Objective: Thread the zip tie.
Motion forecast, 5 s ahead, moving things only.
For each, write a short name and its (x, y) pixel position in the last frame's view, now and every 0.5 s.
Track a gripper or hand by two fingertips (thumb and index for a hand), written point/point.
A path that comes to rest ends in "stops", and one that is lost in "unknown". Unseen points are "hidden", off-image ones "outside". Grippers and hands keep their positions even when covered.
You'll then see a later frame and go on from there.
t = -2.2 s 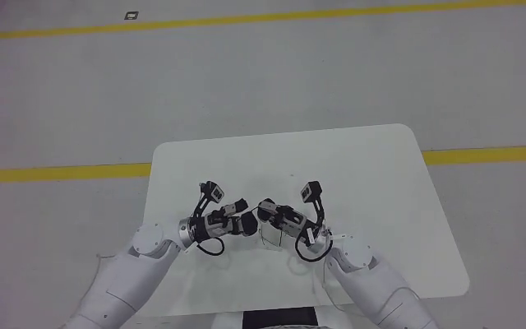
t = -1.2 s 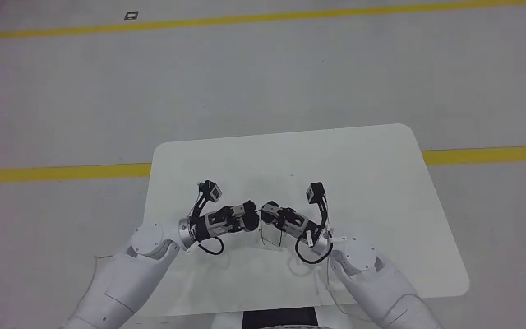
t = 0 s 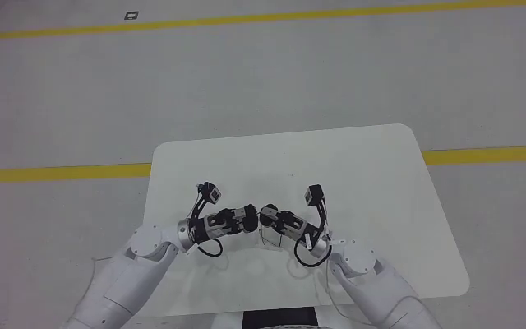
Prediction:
black zip tie: (249, 215) (248, 215) (248, 215) (248, 215) (247, 215) (247, 215) (243, 218) (237, 225) (229, 237) (227, 241) (227, 241)
robot's left gripper: (252, 217)/(249, 207) (252, 213)/(249, 205) (252, 212)/(250, 206) (252, 211)/(251, 207) (251, 210)/(251, 209) (251, 211)/(251, 210) (247, 214)/(247, 214) (244, 218)/(244, 218) (230, 236)/(230, 236) stops
robot's right gripper: (256, 208)/(256, 208) (255, 209)/(255, 209) (255, 209)/(255, 209) (255, 208)/(255, 209) (254, 209)/(254, 209) (255, 208)/(255, 209) (273, 199)/(263, 219) (272, 204)/(262, 227) (270, 218)/(258, 246) (261, 222)/(252, 250) (244, 231)/(241, 247)

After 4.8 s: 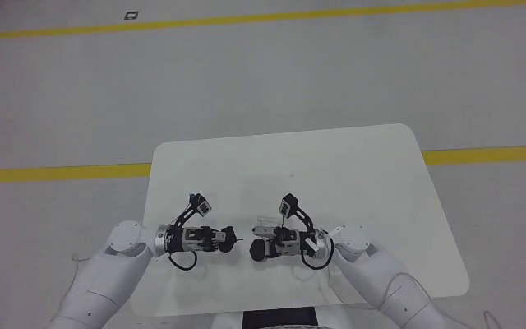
robot's left gripper: (230, 236)/(230, 236) (230, 236)/(230, 236) (230, 236)/(230, 236) (230, 236)/(230, 236) (231, 237)/(230, 236) (232, 244)/(223, 226) (233, 245)/(222, 225) (234, 246)/(225, 227) (238, 244)/(233, 232) (236, 243)/(232, 234) (236, 243)/(233, 237)
robot's right gripper: (251, 227)/(246, 252) (238, 238)/(237, 244) (237, 236)/(236, 241) (235, 238)/(235, 239) (235, 239)/(235, 239) (239, 234)/(239, 235) (239, 234)/(239, 235) (240, 235)/(239, 235) (238, 238)/(238, 238) (238, 241)/(238, 241) (236, 242)/(236, 242)

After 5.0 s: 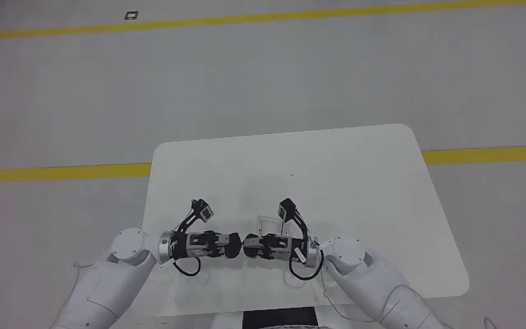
black zip tie: (228, 243) (230, 243) (230, 243) (226, 240) (221, 235) (217, 230) (213, 225) stops
robot's left gripper: (236, 243)/(233, 237) (237, 242)/(236, 239) (237, 241)/(237, 240) (234, 238)/(233, 237) (230, 232)/(230, 232) (224, 222)/(224, 222) (219, 222)/(219, 222) stops
robot's right gripper: (236, 242)/(236, 242) (237, 242)/(238, 242) (238, 242)/(238, 242) (244, 232)/(243, 241) (258, 227)/(255, 246) (258, 227)/(255, 246) (252, 227)/(254, 243) (238, 241)/(268, 236) (245, 249)/(284, 227) (242, 251)/(278, 222) (237, 254)/(273, 224)

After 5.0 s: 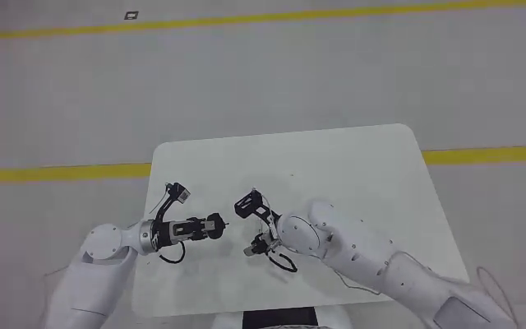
robot's right gripper: (237, 254)/(273, 224) (241, 260)/(273, 225) (236, 257)/(269, 223) (239, 252)/(266, 223) (254, 238)/(256, 236) (256, 238)/(259, 235) (254, 242)/(262, 234) stops

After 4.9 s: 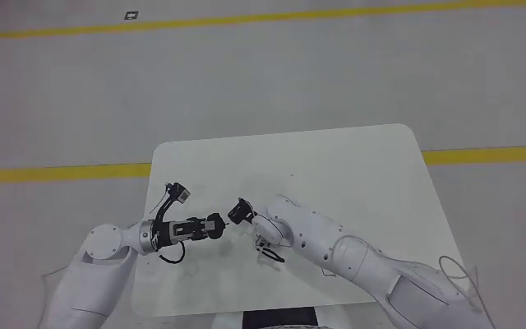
black zip tie: (213, 225) (213, 225) (213, 225) (213, 225) (213, 225) (213, 225) (213, 225) (214, 225) (217, 222) (220, 220) (222, 220)
black zip tie: hidden hidden hidden hidden hidden hidden (255, 229) (252, 225) (250, 215) (245, 211) (243, 208)
robot's left gripper: (219, 222)/(219, 222) (219, 222)/(219, 222) (219, 222)/(219, 222) (219, 222)/(219, 222) (219, 222)/(219, 222) (219, 222)/(219, 222) (219, 222)/(219, 222) (219, 222)/(219, 222) (223, 217)/(223, 217) (225, 212)/(225, 211) (229, 217)/(229, 217)
robot's right gripper: (256, 242)/(264, 233) (258, 240)/(264, 234) (259, 236)/(261, 233) (258, 239)/(263, 234) (260, 237)/(260, 236) (251, 232)/(251, 232) (249, 226)/(249, 226) (246, 224)/(246, 223) (243, 212)/(243, 212) (239, 210)/(239, 210) (239, 202)/(239, 201)

